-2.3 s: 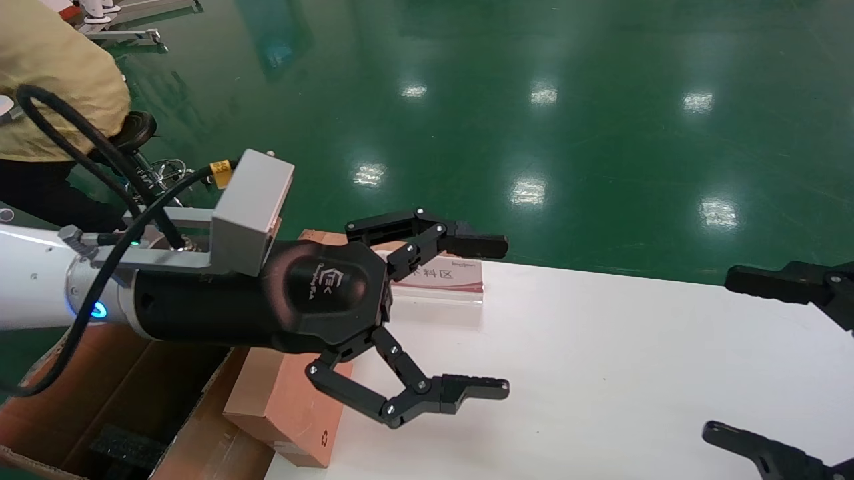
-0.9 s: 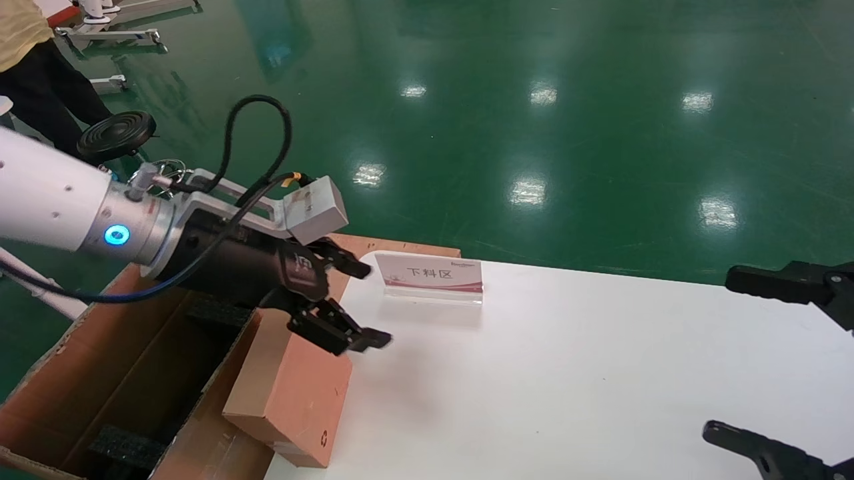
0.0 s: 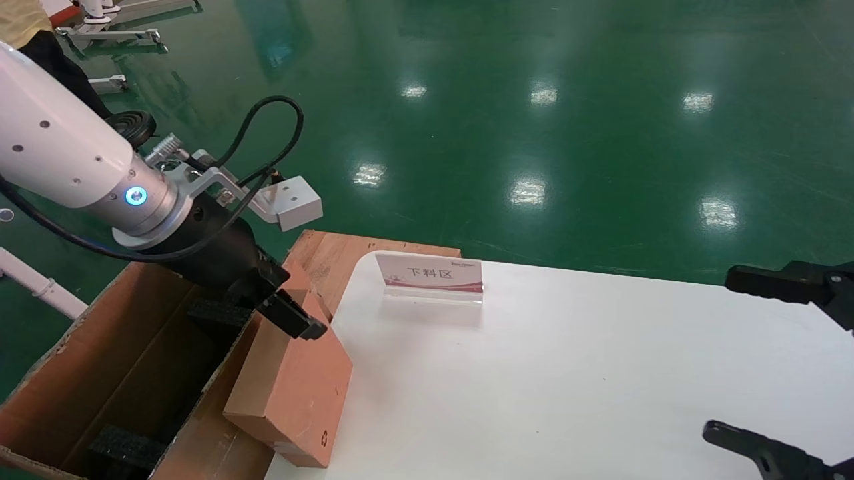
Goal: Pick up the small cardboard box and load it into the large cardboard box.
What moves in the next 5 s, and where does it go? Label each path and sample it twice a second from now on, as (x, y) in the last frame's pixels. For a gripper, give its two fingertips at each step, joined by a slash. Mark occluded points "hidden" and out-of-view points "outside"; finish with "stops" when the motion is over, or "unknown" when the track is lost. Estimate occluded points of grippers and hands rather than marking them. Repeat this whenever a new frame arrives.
small cardboard box: (288, 379) (288, 379) (288, 379) (288, 379) (287, 379) (283, 380) (281, 380) (295, 299) (283, 124) (179, 51) (105, 126)
robot's left gripper: (326, 333)/(303, 286) (309, 357)/(283, 312) (302, 381)/(274, 337) (298, 391)/(270, 348) (299, 390)/(271, 349) (297, 386)/(276, 354) (294, 379)/(283, 362) (315, 291)/(307, 279) (290, 132)/(280, 117) (177, 32)/(164, 15) (95, 109)/(81, 96)
robot's right gripper: (816, 453)/(828, 306) (816, 453)/(828, 306) (816, 453)/(828, 306) (817, 453)/(828, 306) (815, 450)/(827, 307) (799, 428)/(810, 316) (784, 391)/(790, 338) (781, 369)/(783, 356) (781, 374)/(784, 352) (788, 403)/(796, 330) (806, 438)/(818, 312)

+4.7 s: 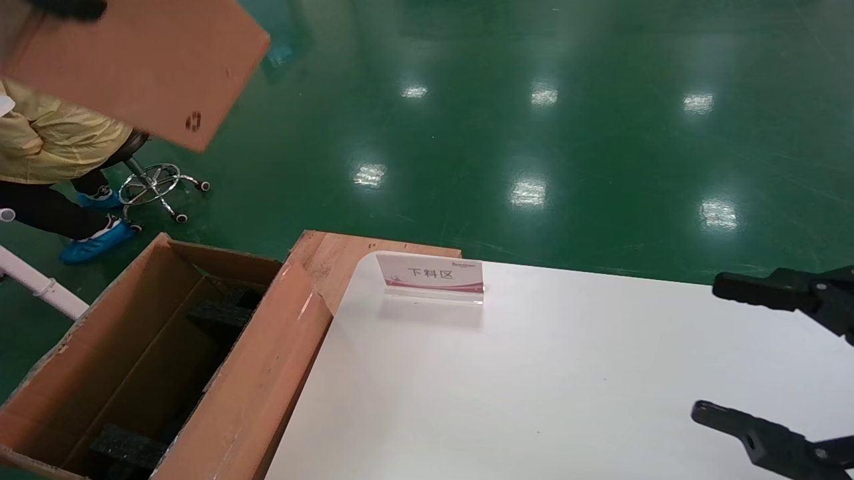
small cardboard box: (131, 40) (88, 184) (83, 280) (111, 316) (109, 349) (109, 355) (109, 350) (111, 352) (116, 366) (119, 378) (126, 379)
robot's left gripper: (131, 37)/(116, 20) (86, 172)/(74, 160) (85, 268)/(73, 259) (113, 307)/(103, 300) (119, 334)/(109, 328) (115, 339)/(105, 332) (114, 334)/(105, 327) (118, 334)/(109, 328) (119, 352)/(112, 348) (120, 368)/(113, 364) (122, 370)/(111, 363)
robot's right gripper: (795, 419)/(805, 321) (812, 446)/(824, 308) (817, 453)/(829, 306) stops

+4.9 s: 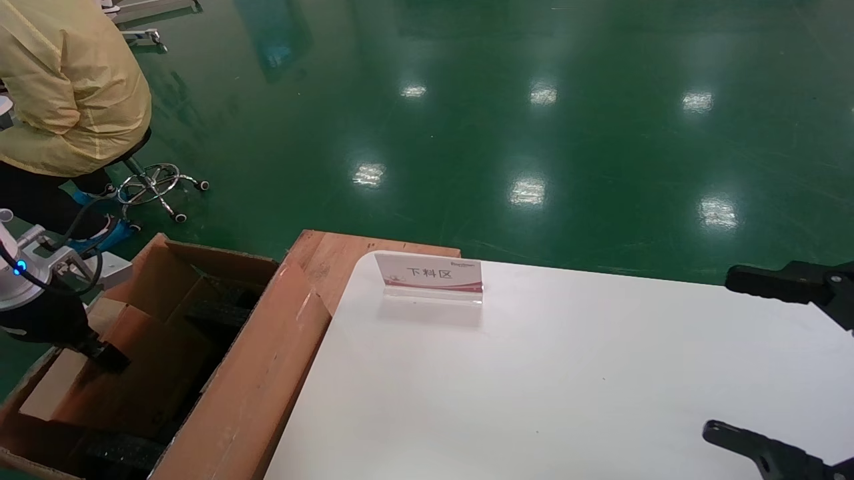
small cardboard box: (119, 379) (156, 381) (176, 388) (188, 392) stops
robot's left gripper: (121, 370)/(112, 364) (125, 373)/(104, 360) (156, 329)/(125, 305) (239, 256)/(218, 220) (288, 247)/(273, 203) (383, 286)/(376, 231) (463, 333)/(463, 260) (510, 376)/(515, 275) (510, 404)/(517, 277) stops

